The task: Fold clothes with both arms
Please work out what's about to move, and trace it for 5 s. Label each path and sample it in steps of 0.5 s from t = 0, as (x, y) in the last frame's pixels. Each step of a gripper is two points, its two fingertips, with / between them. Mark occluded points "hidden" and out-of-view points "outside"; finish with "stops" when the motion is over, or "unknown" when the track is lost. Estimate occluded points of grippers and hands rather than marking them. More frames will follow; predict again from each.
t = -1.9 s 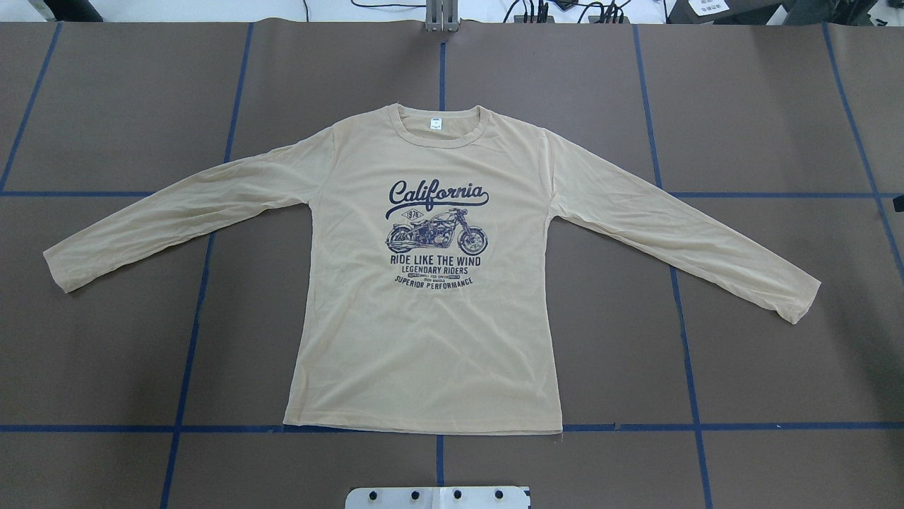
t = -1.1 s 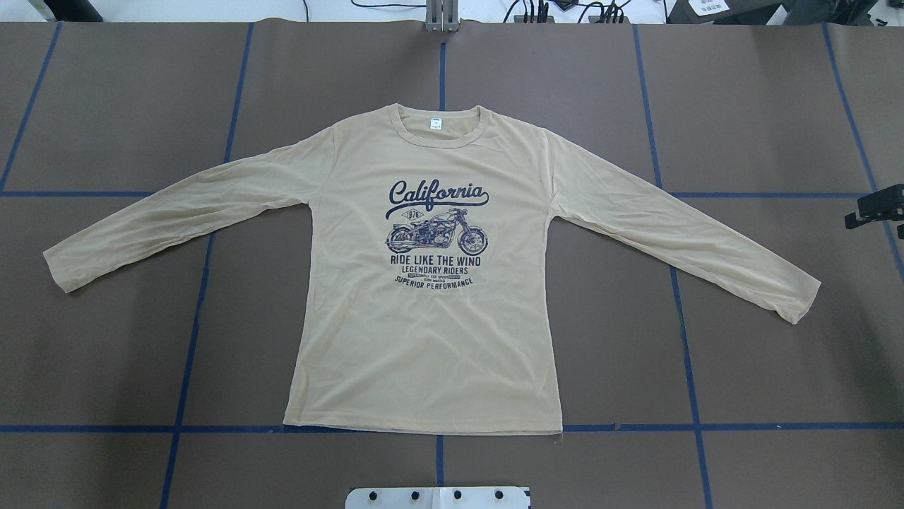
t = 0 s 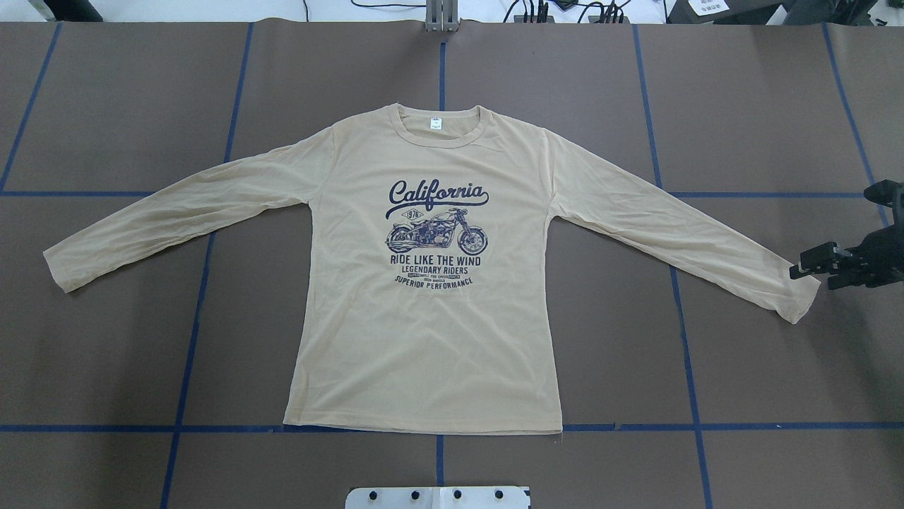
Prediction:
beige long-sleeve shirt: (431, 264) (431, 264) (431, 264) (431, 264) (428, 263) (416, 260) (399, 263) stops
robot's right gripper: (791, 274)/(827, 283) (801, 282)/(836, 292) (806, 285)/(822, 290) (809, 281)/(809, 281) (770, 237)/(771, 237) (617, 161)/(618, 161) (482, 120)/(483, 120) (377, 97)/(378, 98) (314, 128)/(314, 129) (291, 146)/(294, 147) (262, 142)/(287, 150)

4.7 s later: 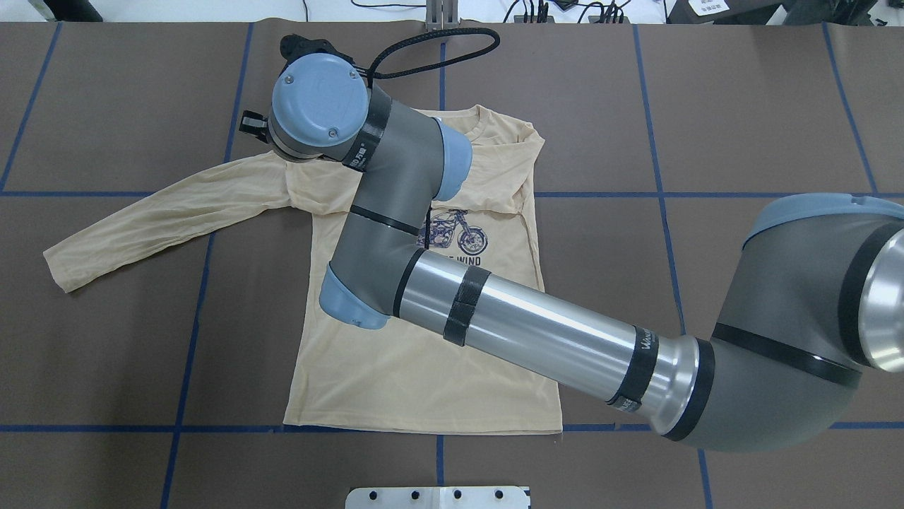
robot's left gripper: outside outside outside outside outside/(23, 254) (15, 240)/(47, 251) (29, 240)/(56, 248) (38, 244)/(63, 253) (42, 248)/(66, 256) (46, 252)/(66, 259) (65, 252)/(65, 252)
robot's right gripper: (283, 146)/(290, 148) (258, 142)/(302, 157) (416, 157)/(467, 180) (553, 144)/(599, 172) (589, 150)/(633, 179) (598, 149)/(643, 178) (596, 148)/(641, 176) (587, 147)/(631, 175) stops

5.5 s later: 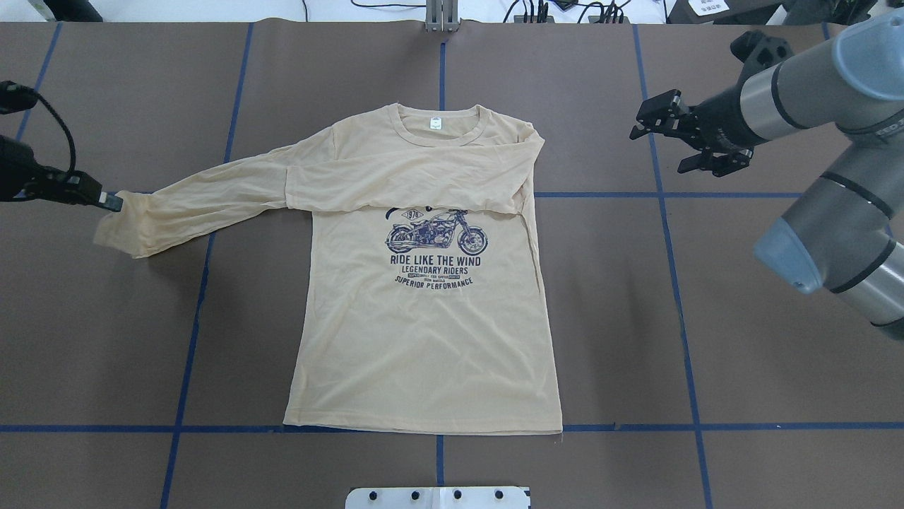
beige long-sleeve shirt: (398, 266) (415, 267) (419, 267) (425, 270) stops
robot's left gripper: (126, 205)/(127, 205) (268, 132)/(268, 131) (385, 115)/(386, 115) (470, 98)/(471, 98) (513, 110)/(514, 109) (519, 134)/(520, 133) (525, 142)/(533, 138) (504, 150)/(541, 128) (414, 176)/(449, 158) (321, 200)/(354, 187) (302, 201)/(337, 188)
robot's right gripper: (634, 136)/(678, 166) (689, 138)/(734, 166) (700, 140)/(745, 168) (701, 140)/(746, 168) (700, 139)/(745, 166) (698, 139)/(743, 166) (696, 140)/(741, 168) (646, 151)/(689, 183) (548, 227)/(588, 264) (512, 351)/(557, 388) (524, 389)/(566, 424)

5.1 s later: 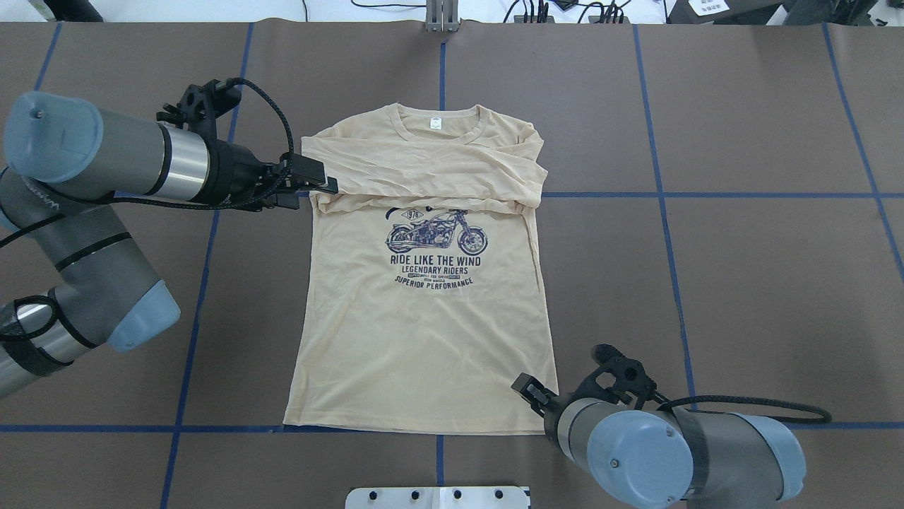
robot's left gripper: (301, 202)/(337, 188) (301, 203)/(337, 189) (301, 203)/(337, 189) (301, 204)/(337, 190) (303, 204)/(338, 190) (302, 204)/(338, 190) (300, 202)/(335, 188) (284, 231)/(324, 209) (288, 327)/(331, 302) (288, 400)/(334, 377) (287, 430)/(330, 408)
robot's right gripper: (526, 391)/(567, 426) (531, 398)/(568, 429) (536, 402)/(564, 426) (549, 407)/(567, 423) (542, 412)/(574, 439) (548, 420)/(565, 435) (553, 425)/(554, 425) (570, 428)/(571, 428) stops

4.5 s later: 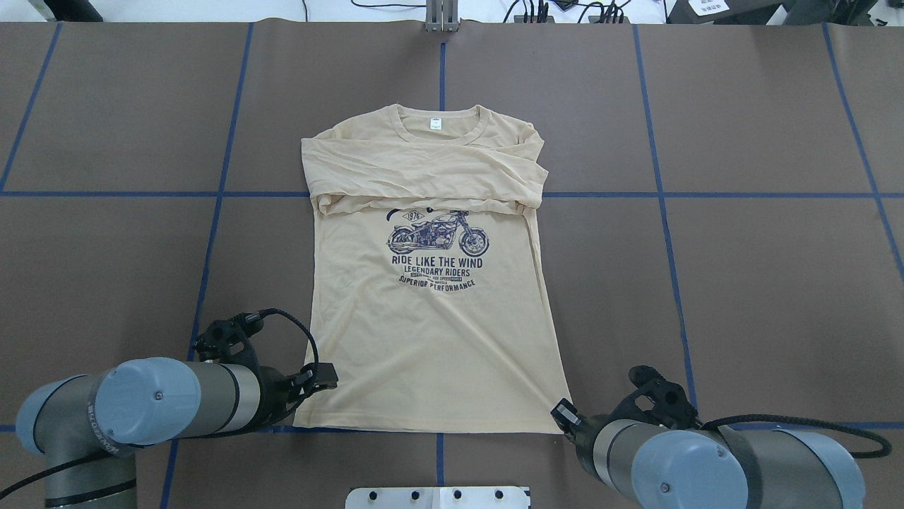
beige long-sleeve shirt: (429, 274) (429, 274) (429, 274) (429, 274) (429, 274) (429, 274) (428, 284) (426, 303) (426, 299) (427, 277) (428, 256)
robot's left gripper: (288, 402)/(334, 379) (287, 431)/(330, 410) (293, 430)/(321, 416) (291, 427)/(308, 419) (283, 430)/(309, 417) (291, 424)/(303, 417) (289, 417)/(289, 416) (271, 440)/(272, 440) (270, 464)/(270, 464) (270, 415)/(270, 415) (266, 318)/(267, 318)
robot's right gripper: (571, 432)/(572, 432) (571, 432)/(572, 432) (571, 432)/(572, 433) (572, 432)/(572, 432) (572, 432)/(572, 433) (572, 432)/(573, 433) (572, 433)/(573, 433) (570, 454)/(571, 454) (594, 468)/(595, 469) (600, 409)/(600, 410) (595, 299)/(596, 300)

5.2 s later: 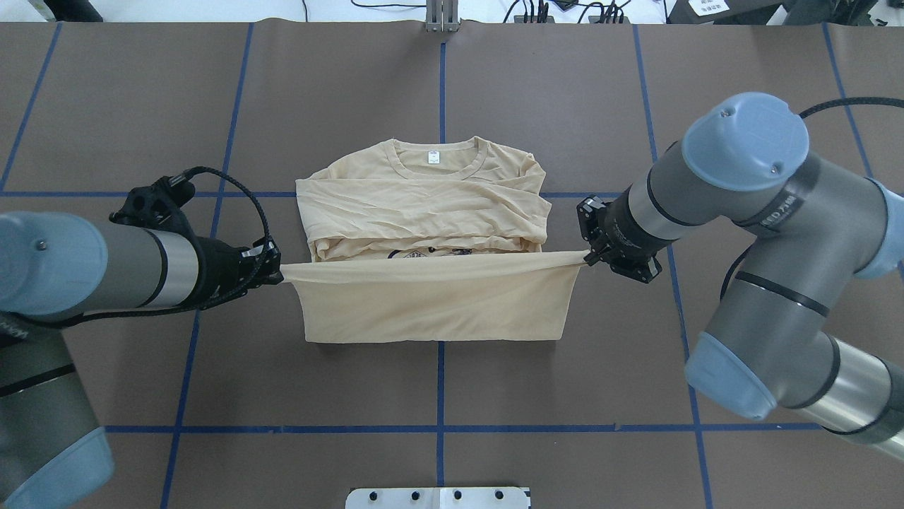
beige long-sleeve shirt: (428, 246) (427, 237) (427, 229) (426, 224) stops
robot's left gripper: (278, 276)/(278, 276) (290, 211)/(290, 210) (282, 184)/(282, 184) (297, 172)/(298, 172) (301, 163)/(301, 163) (302, 162)/(303, 162) (302, 162)/(303, 162) (296, 162)/(311, 153) (292, 139)/(306, 129) (278, 116)/(292, 105) (274, 114)/(288, 103)
robot's right gripper: (590, 260)/(591, 261) (574, 203)/(574, 203) (565, 167)/(566, 168) (556, 162)/(557, 162) (556, 163)/(557, 164) (554, 161)/(554, 162) (549, 158)/(550, 159) (537, 149)/(549, 159) (515, 131)/(545, 158) (505, 156)/(538, 190) (495, 214)/(529, 251)

